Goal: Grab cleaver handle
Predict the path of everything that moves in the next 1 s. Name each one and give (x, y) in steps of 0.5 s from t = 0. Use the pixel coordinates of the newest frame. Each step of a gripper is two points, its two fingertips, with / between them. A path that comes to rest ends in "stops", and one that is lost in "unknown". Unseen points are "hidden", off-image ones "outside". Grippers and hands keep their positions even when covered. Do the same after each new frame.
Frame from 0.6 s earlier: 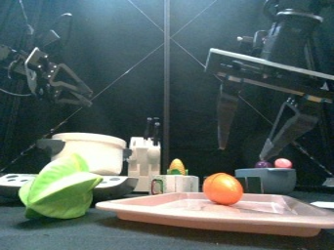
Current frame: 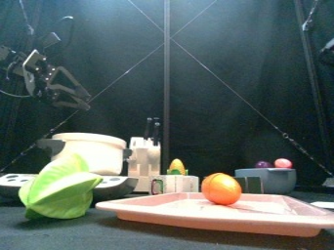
left gripper: (90, 97)/(89, 108) (86, 98)/(87, 110) (84, 94)/(86, 107)

